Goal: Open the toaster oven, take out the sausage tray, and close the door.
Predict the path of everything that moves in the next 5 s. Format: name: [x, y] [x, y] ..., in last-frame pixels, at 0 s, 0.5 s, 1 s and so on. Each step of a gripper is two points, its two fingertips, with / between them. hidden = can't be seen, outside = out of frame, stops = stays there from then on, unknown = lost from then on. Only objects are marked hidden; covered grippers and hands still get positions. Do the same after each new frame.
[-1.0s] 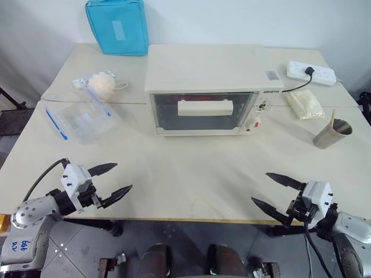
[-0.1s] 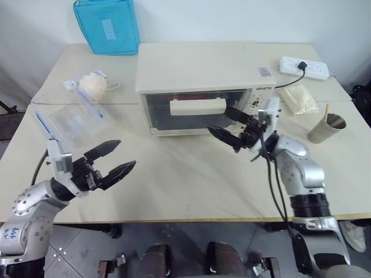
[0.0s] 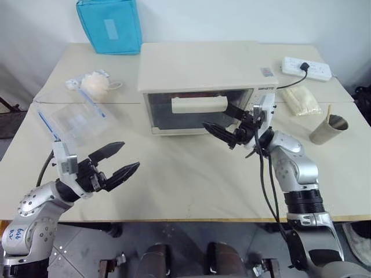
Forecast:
glass oven door with white handle: [198, 110] [200, 122] [201, 130] [200, 139] [196, 156] [194, 157] [190, 156] [187, 156] [185, 155] [188, 154] [192, 154]
metal baking tray: [196, 89] [197, 89] [197, 89] [199, 89] [195, 89] [191, 89] [183, 89] [182, 92] [182, 96] [187, 110] [191, 126]
long red sausage: [188, 96] [189, 96] [189, 97] [191, 97] [187, 97] [184, 97] [176, 97] [176, 101] [176, 106] [182, 123] [187, 140]
red sausage: hidden hidden [206, 93] [208, 93] [204, 93] [201, 93] hidden hidden [193, 100] [199, 113] [204, 128]
red sausage: hidden hidden hidden hidden hidden hidden hidden hidden [155, 95] [160, 105] [164, 120]
left gripper: [125, 142]/[140, 163] [123, 134]/[134, 147] [130, 124]/[136, 130] [168, 122]/[170, 124] [173, 153]/[174, 155] [159, 154]/[166, 164] [132, 148]/[150, 168] [139, 131]/[156, 150] [146, 114]/[163, 132] [148, 107]/[163, 125] [149, 113]/[161, 128]
right gripper: [216, 103]/[202, 123] [213, 124]/[204, 151] [213, 138]/[207, 169] [217, 148]/[211, 175] [278, 157]/[259, 180] [205, 106]/[191, 133] [196, 100]/[190, 108] [196, 104]/[193, 111] [195, 109]/[195, 114] [202, 125]/[202, 128] [207, 141]/[208, 144]

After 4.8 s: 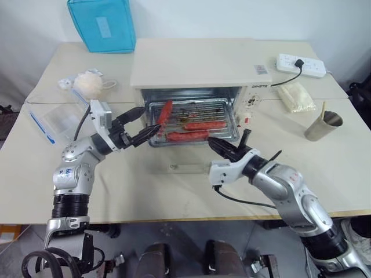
glass oven door with white handle: [191, 153] [192, 154] [193, 155] [192, 155] [192, 155] [192, 155] [193, 147] [196, 125] [198, 110] stops
metal baking tray: [192, 122] [188, 132] [184, 142] [178, 146] [150, 159] [114, 164] [91, 151] [79, 144] [105, 163] [158, 174] [197, 169]
long red sausage: [188, 136] [186, 146] [184, 156] [180, 162] [157, 172] [128, 173] [109, 158] [99, 149] [119, 172] [161, 188] [195, 184]
red sausage: [205, 125] [202, 133] [199, 141] [194, 145] [167, 153] [131, 152] [106, 137] [94, 129] [122, 152] [175, 170] [210, 174]
red sausage: [165, 115] [163, 129] [162, 143] [159, 149] [137, 165] [105, 175] [83, 167] [73, 159] [97, 175] [145, 181] [185, 172]
left gripper: [147, 108]/[161, 125] [152, 122]/[160, 132] [157, 136]/[158, 140] [155, 143]/[155, 146] [130, 159]/[131, 162] [96, 174]/[98, 176] [74, 167]/[77, 169] [64, 159]/[67, 161] [87, 171]/[88, 174] [136, 171]/[136, 174] [179, 160]/[178, 163]
right gripper: [208, 138]/[208, 141] [206, 146]/[207, 149] [204, 154]/[205, 157] [204, 156]/[205, 161] [230, 150]/[226, 164] [245, 158]/[242, 167] [239, 156]/[239, 158] [234, 131]/[234, 133] [249, 134]/[243, 150] [268, 164]/[258, 193] [274, 176]/[261, 205]

